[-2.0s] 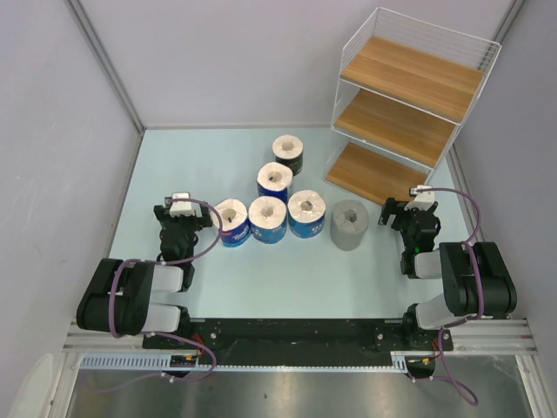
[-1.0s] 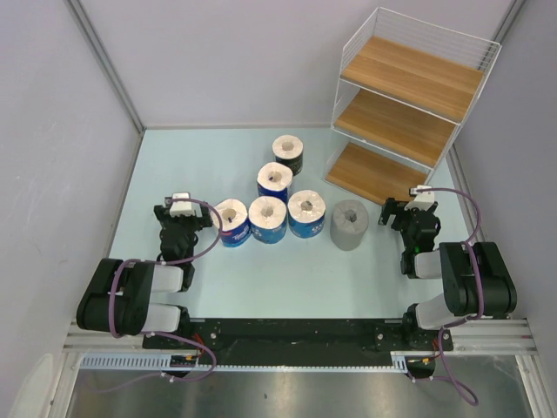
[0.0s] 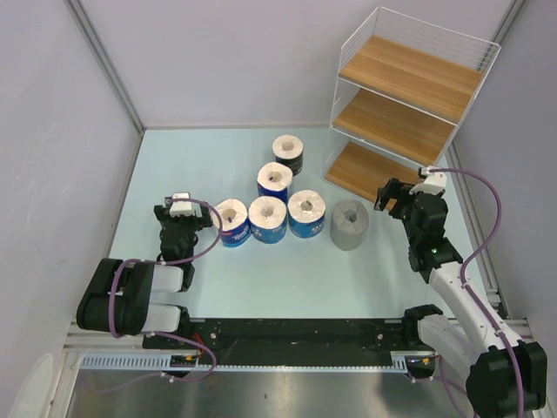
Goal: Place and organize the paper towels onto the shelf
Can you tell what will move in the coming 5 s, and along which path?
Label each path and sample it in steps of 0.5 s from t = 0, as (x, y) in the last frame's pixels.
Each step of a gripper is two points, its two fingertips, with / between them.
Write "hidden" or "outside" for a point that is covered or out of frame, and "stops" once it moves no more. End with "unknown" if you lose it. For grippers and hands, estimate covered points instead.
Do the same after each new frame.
grey wrapped paper roll: (349, 225) (349, 225) (349, 225) (351, 218) (358, 193) (377, 157) (390, 143) (408, 132) (411, 128) (412, 124) (412, 123)
robot's right gripper: (380, 189)/(410, 195) (365, 202)/(393, 208) (353, 211)/(379, 217) (354, 215)/(367, 217) (365, 192)/(374, 193) (386, 153)/(397, 155) (398, 137)/(410, 140) (419, 128)/(429, 133) (421, 119)/(434, 126) (416, 113)/(439, 126) (386, 120)/(412, 130)

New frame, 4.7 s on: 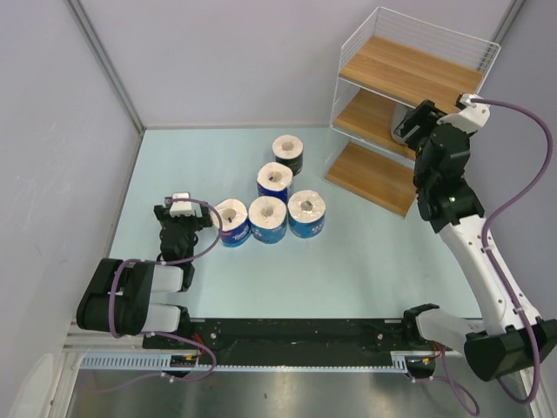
light blue wrapped paper roll: (306, 214) (306, 214) (305, 215) (307, 215) (334, 178) (354, 146) (360, 128) (365, 119) (370, 114) stops
robot's right gripper: (411, 112)/(437, 125) (333, 155)/(358, 158) (303, 209)/(326, 208) (309, 209)/(321, 208) (335, 174)/(349, 175) (364, 137)/(379, 141) (367, 127)/(382, 131) (373, 115)/(387, 120) (379, 110)/(393, 116) stops

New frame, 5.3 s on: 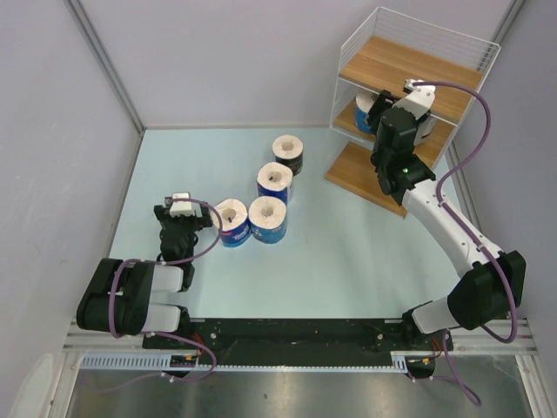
light blue wrapped paper roll: (268, 219) (268, 219) (268, 219) (268, 219) (268, 219) (268, 219) (268, 219) (268, 219) (268, 219) (278, 220) (316, 218)
robot's right gripper: (380, 104)/(403, 114) (379, 105)/(403, 115) (374, 117)/(402, 126) (436, 130)/(462, 144) (401, 139)/(425, 147) (303, 191)/(325, 187) (279, 211)/(299, 207) (268, 211)/(288, 209) (270, 211)/(286, 211) (277, 212)/(291, 211) (322, 210)/(337, 211)

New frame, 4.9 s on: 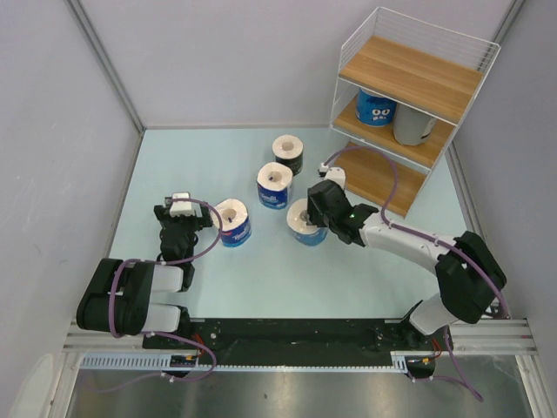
light blue wrapped paper roll: (307, 222) (340, 206) (351, 182) (355, 173) (355, 169) (358, 166) (363, 166) stops
robot's right gripper: (311, 213)/(326, 213) (346, 198)/(360, 202) (357, 178)/(370, 184) (362, 169)/(374, 175) (363, 166)/(376, 172) (359, 161)/(377, 170) (350, 162)/(371, 170) (304, 172)/(326, 174) (281, 174)/(304, 177) (276, 173)/(296, 176) (280, 174)/(291, 176)

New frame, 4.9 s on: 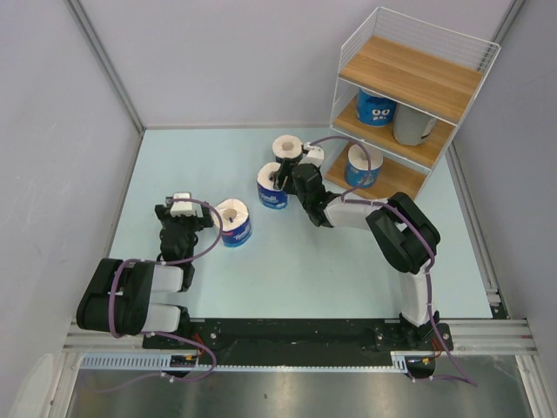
dark blue wrapped paper roll: (274, 185) (283, 188) (330, 196) (372, 201) (389, 195) (393, 190) (393, 188) (393, 185) stops
robot's right gripper: (277, 174)/(295, 177) (287, 175)/(293, 176) (333, 182)/(339, 184) (392, 200)/(398, 204) (403, 189)/(408, 194) (407, 185)/(412, 189) (406, 181)/(411, 186) (397, 171)/(415, 188) (390, 174)/(408, 187) (395, 193)/(400, 197) (395, 199)/(400, 203)

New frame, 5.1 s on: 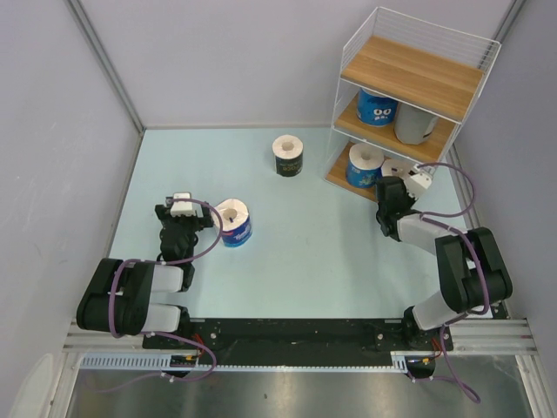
dark blue wrapped paper roll: (232, 223) (232, 223) (232, 223) (232, 223) (232, 223) (232, 223) (237, 222) (264, 219) (319, 206) (358, 145) (404, 86)
robot's right gripper: (394, 198)/(399, 202) (389, 192)/(395, 197) (323, 187)/(341, 191) (263, 203)/(284, 200) (233, 209)/(254, 206) (230, 213)/(251, 210) (237, 212)/(245, 211) (264, 207)/(274, 206) (326, 195)/(336, 196) (364, 140)/(375, 142) (416, 84)/(428, 89)

